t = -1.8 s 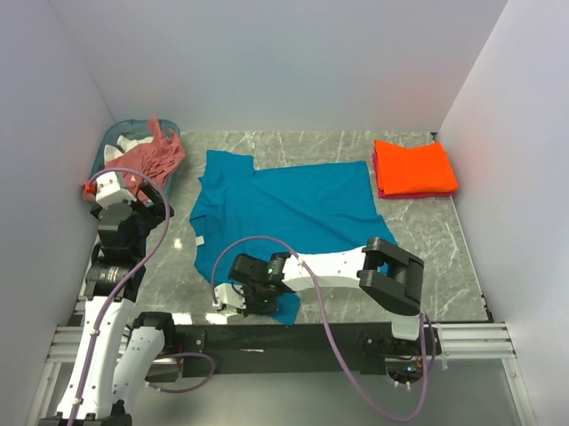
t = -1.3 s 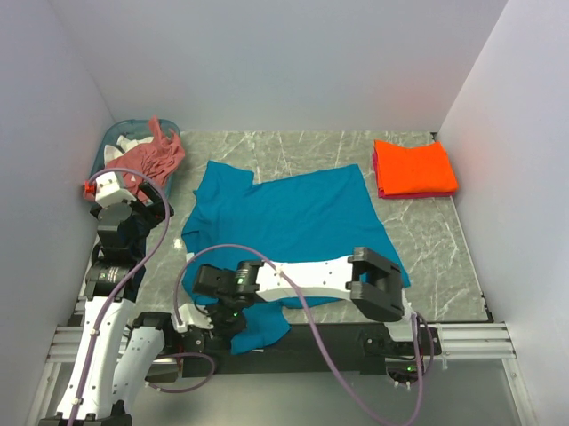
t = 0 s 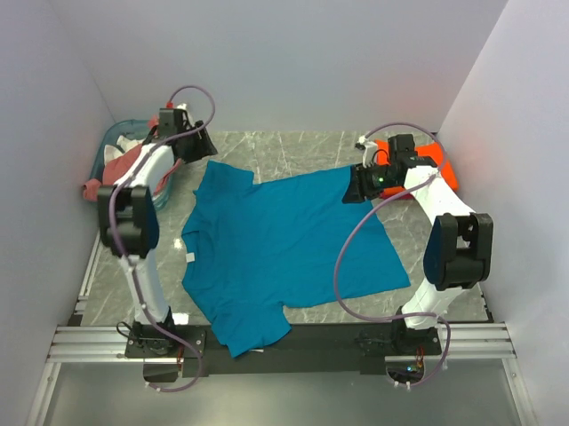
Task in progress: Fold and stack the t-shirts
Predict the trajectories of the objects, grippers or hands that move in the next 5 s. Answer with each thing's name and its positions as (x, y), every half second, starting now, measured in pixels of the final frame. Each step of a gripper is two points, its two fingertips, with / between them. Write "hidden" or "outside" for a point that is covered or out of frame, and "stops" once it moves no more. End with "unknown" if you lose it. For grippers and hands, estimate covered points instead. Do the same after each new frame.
teal t-shirt: (277, 248) (277, 248) (277, 248) (277, 248) (277, 248) (277, 248) (277, 248) (277, 248) (277, 248) (278, 240) (280, 191)
robot's left gripper: (202, 157)/(217, 152) (201, 166)/(211, 164) (203, 163)/(211, 162) (212, 164)/(215, 164) (212, 166)/(212, 166) (212, 154)/(212, 154) (214, 155)/(214, 155) (216, 155)/(216, 155) (215, 155)/(215, 155) (211, 147)/(211, 147) (187, 96)/(187, 96)
robot's right gripper: (342, 201)/(349, 198) (344, 201)/(351, 199) (343, 202)/(350, 200) (343, 203)/(350, 201) (343, 189)/(351, 187) (351, 175)/(358, 174) (351, 169)/(358, 167) (350, 166)/(357, 165) (353, 167)/(353, 167) (355, 166)/(355, 166) (372, 112)/(372, 112)

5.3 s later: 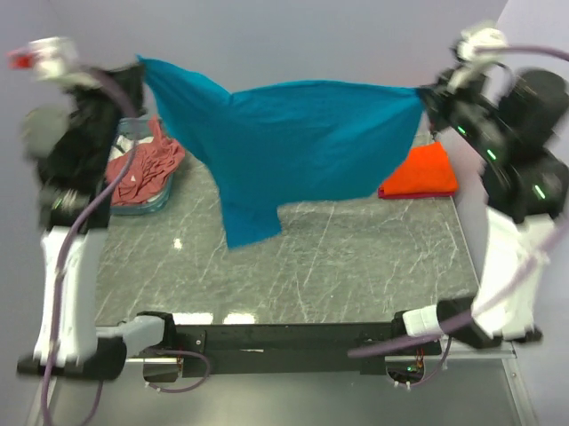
teal t-shirt: (280, 144) (265, 186) (278, 269) (279, 251) (280, 206) (266, 189) (268, 259) (272, 269) (273, 258) (273, 251) (273, 251)
robot's left gripper: (141, 62)/(141, 62) (53, 63)/(53, 63) (184, 136)/(184, 136) (216, 165)/(216, 165) (175, 98)/(175, 98) (29, 113)/(29, 113) (112, 106)/(112, 106) (211, 168)/(211, 168) (213, 143)/(213, 143) (208, 142)/(208, 142) (208, 153)/(208, 153)
robot's right gripper: (419, 88)/(419, 88) (493, 116)/(493, 116) (383, 172)/(383, 172) (357, 187)/(357, 187) (391, 119)/(391, 119) (528, 127)/(528, 127) (440, 141)/(440, 141) (367, 179)/(367, 179) (358, 167)/(358, 167) (362, 162)/(362, 162) (366, 166)/(366, 166)

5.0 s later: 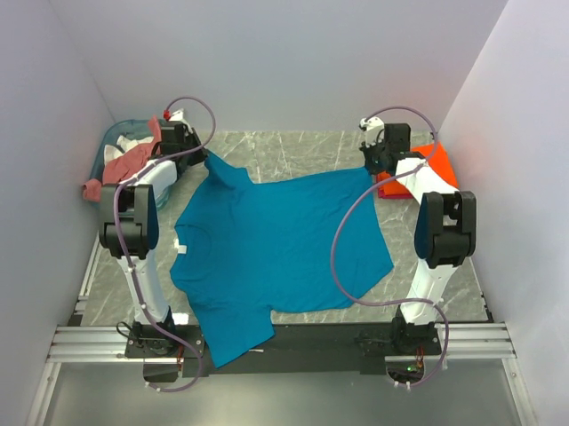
robot's left gripper: (208, 153)/(208, 153) (203, 155)/(203, 155) (202, 151)/(202, 151) (195, 153)/(195, 153) (196, 153)/(196, 153) (196, 160)/(196, 160) (194, 163)/(194, 163) (192, 170)/(192, 170) (190, 176)/(190, 176) (189, 180)/(189, 180) (189, 184)/(189, 184)
robot's right gripper: (367, 166)/(367, 166) (373, 166)/(373, 166) (370, 166)/(370, 166) (368, 168)/(368, 168) (367, 177)/(367, 177) (370, 179)/(370, 179) (370, 180)/(370, 180) stops

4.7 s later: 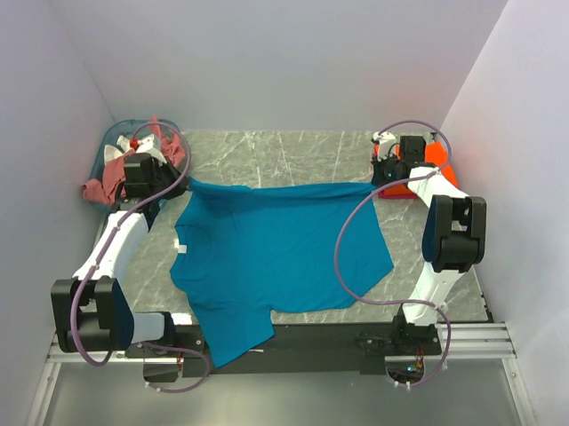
robot's left gripper: (189, 180)/(189, 180) (190, 186)/(190, 186) (192, 192)/(192, 192) (194, 202)/(194, 202) (195, 204)/(195, 204) (195, 208)/(195, 208) stops
robot's right gripper: (373, 182)/(373, 182) (374, 184)/(374, 184) (374, 193)/(374, 193) (374, 196)/(374, 196) (376, 199)/(376, 199) (376, 201)/(376, 201) (376, 205)/(376, 205) (375, 206)/(377, 205) (376, 209)/(377, 209) (375, 212)/(378, 210) (373, 215)/(385, 207)

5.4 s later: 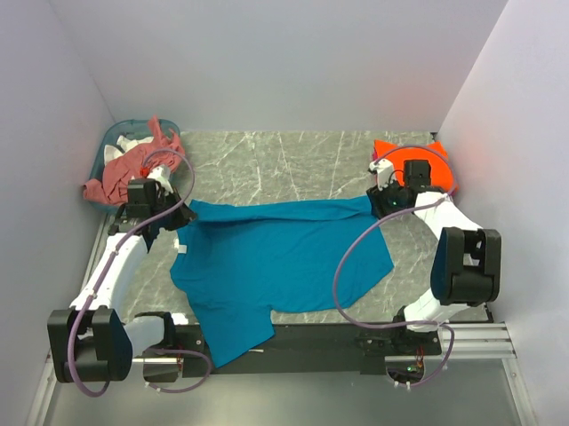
robot's left gripper: (196, 215)/(196, 215) (196, 218)/(196, 218) (197, 218)/(197, 218) (197, 218)/(197, 218) (200, 226)/(200, 226) (211, 238)/(211, 238) (214, 244)/(214, 244) (215, 249)/(218, 248) (211, 221)/(230, 215) (223, 227)/(239, 224) (235, 233)/(246, 232)
robot's right gripper: (372, 214)/(383, 206) (371, 203)/(374, 201) (373, 214)/(375, 214) (377, 220)/(379, 218) (373, 212)/(375, 211) (369, 216)/(371, 214) stops

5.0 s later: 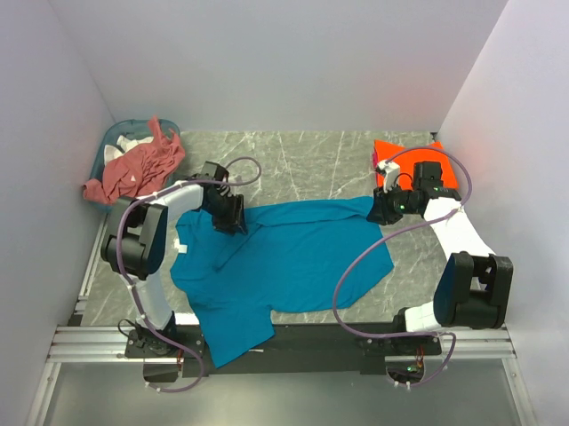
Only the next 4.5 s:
robot's left gripper: (236, 234)/(247, 233) (244, 236)/(248, 236) (256, 253)/(267, 252) (206, 197)/(231, 196) (179, 223)/(195, 208) (185, 215)/(193, 205) (187, 208)/(187, 208) (181, 207)/(181, 207) stops
robot's right gripper: (367, 218)/(370, 217) (368, 218)/(370, 217) (368, 218)/(371, 217) (372, 214)/(375, 213) (373, 208)/(376, 207) (371, 205)/(375, 204) (371, 205)/(375, 204) (371, 206)/(375, 205) (352, 211)/(355, 209) (347, 214)/(352, 211)

